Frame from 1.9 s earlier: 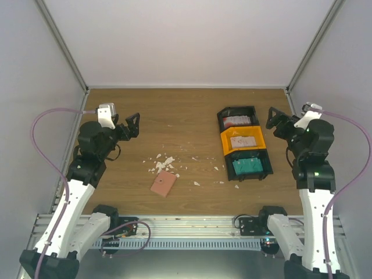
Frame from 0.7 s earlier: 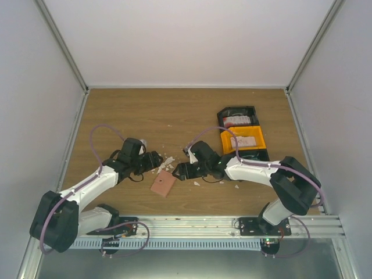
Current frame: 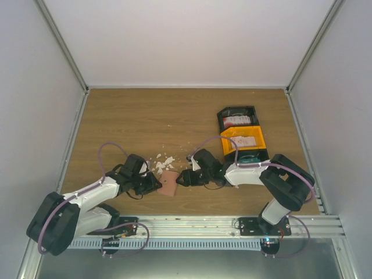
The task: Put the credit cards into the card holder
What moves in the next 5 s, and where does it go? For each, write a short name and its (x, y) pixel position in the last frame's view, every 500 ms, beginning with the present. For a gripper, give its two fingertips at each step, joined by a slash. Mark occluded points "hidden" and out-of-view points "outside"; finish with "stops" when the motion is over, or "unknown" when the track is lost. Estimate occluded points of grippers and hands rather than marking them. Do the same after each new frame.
pink card holder: (168, 183) (173, 180) (174, 178) (173, 168) (175, 166) (178, 165) (180, 166) (179, 166) (180, 167) (181, 168) (185, 169)
robot's left gripper: (158, 187)/(162, 186) (165, 186)/(167, 186) (167, 185)/(168, 185) (167, 166)/(175, 165) (166, 168)/(174, 167) (166, 166)/(174, 165) (161, 165)/(171, 164) (165, 169)/(171, 169) (169, 169)/(170, 169) (179, 163)/(179, 163) (183, 165)/(183, 165)
robot's right gripper: (177, 181)/(185, 181) (176, 180)/(183, 181) (177, 179)/(178, 179) (176, 167)/(177, 167) (178, 167)/(178, 167) (180, 166)/(182, 166) (184, 167)/(185, 167) (183, 168)/(184, 168) (181, 167)/(185, 167) (188, 162)/(201, 162) (196, 158)/(205, 159)

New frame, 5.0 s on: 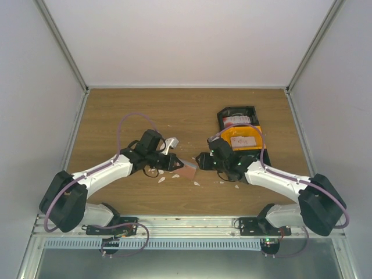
pink card holder: (185, 169) (176, 169) (167, 177) (167, 178) (167, 179) (167, 179) (167, 178) (166, 177) (173, 175) stops
robot's left gripper: (182, 165)/(183, 165) (165, 171)/(166, 171) (153, 169)/(160, 167) (162, 179)/(165, 178) (162, 181)/(163, 181) (162, 181)/(164, 181) (162, 169)/(163, 169) (168, 167)/(169, 167) (167, 171)/(168, 171) (165, 170)/(166, 170) (164, 164)/(165, 163)
robot's right gripper: (197, 159)/(205, 159) (179, 167)/(187, 165) (167, 178)/(178, 172) (172, 177)/(183, 171) (173, 176)/(185, 171) (165, 180)/(177, 175) (165, 182)/(174, 178) (164, 182)/(171, 179) (170, 175)/(177, 173) (174, 174)/(177, 173) (163, 177)/(170, 174)

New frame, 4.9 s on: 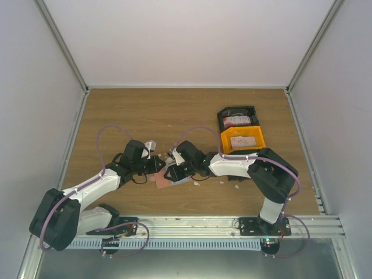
robot's left gripper: (164, 164)/(165, 164) (162, 162)/(163, 162) (163, 174)/(164, 174) (162, 175)/(165, 175) stops
robot's right gripper: (165, 177)/(171, 174) (158, 182)/(167, 178) (160, 181)/(170, 177) (188, 153)/(202, 150) (230, 128)/(245, 128) (234, 138)/(249, 137) (229, 142)/(242, 142) (227, 139)/(233, 140) (227, 140)/(232, 140) (227, 141)/(228, 141) (224, 139)/(230, 139)

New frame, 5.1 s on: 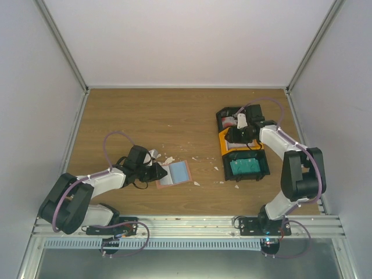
white patterned credit card: (238, 142) hidden hidden hidden hidden hidden (223, 143) (194, 152) (172, 162) (172, 170) (167, 176)
robot's left gripper: (164, 174)/(167, 173) (164, 175)/(167, 174) (164, 175)/(167, 174) (164, 175)/(166, 174) (163, 175)/(166, 174) (163, 175)/(166, 174) (164, 173)/(167, 172) (165, 164)/(169, 163) (168, 164)/(171, 162) (168, 166)/(169, 166) (163, 173)/(163, 173)
robot's right gripper: (225, 138)/(233, 138) (218, 146)/(229, 145) (218, 144)/(227, 144) (220, 144)/(227, 144) (222, 144)/(227, 144) (226, 143)/(227, 143) (232, 137)/(232, 137) (183, 165)/(184, 164) (172, 163)/(172, 163) (173, 169)/(175, 169) (178, 167)/(187, 164)

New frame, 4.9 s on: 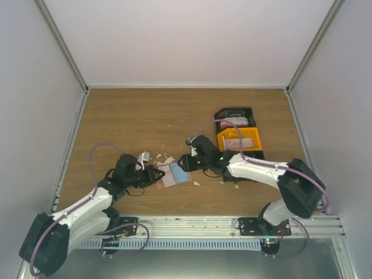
pink card holder: (173, 174) (173, 174) (174, 174) (175, 173) (176, 173) (177, 173) (178, 173) (179, 173) (179, 173) (182, 173) (184, 173)
white patterned credit card: (167, 176) (167, 175) (170, 174) (173, 174) (175, 173) (178, 172) (181, 172) (184, 172) (183, 172) (185, 172) (187, 173)
robot's left gripper: (164, 173)/(164, 173) (164, 174)/(165, 173) (167, 173)/(167, 173) (169, 172)/(170, 172) (173, 169)/(173, 169) (176, 170)/(177, 169) (180, 169)/(180, 169) (177, 171)/(182, 169) (173, 173)/(177, 172) (179, 173)/(180, 173) (182, 172)/(183, 172)
robot's right gripper: (178, 163)/(187, 161) (182, 172)/(189, 170) (181, 174)/(191, 171) (184, 174)/(193, 173) (187, 173)/(191, 172) (187, 173)/(190, 172) (188, 173)/(194, 172) (190, 169)/(199, 168) (190, 169)/(198, 168) (188, 171)/(194, 170) (188, 170)/(195, 169)

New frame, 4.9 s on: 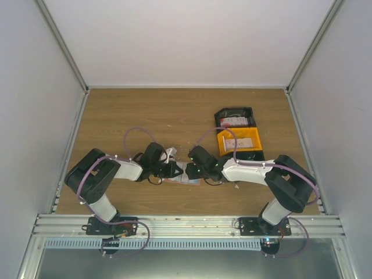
robot's right gripper: (186, 171)/(194, 170) (200, 172)/(203, 172) (201, 173)/(202, 173) (201, 171)/(204, 171) (196, 168)/(202, 168) (194, 172)/(199, 171) (193, 172)/(200, 171) (193, 171)/(199, 171) (191, 171)/(197, 170) (191, 169)/(199, 169) (192, 170)/(201, 170)

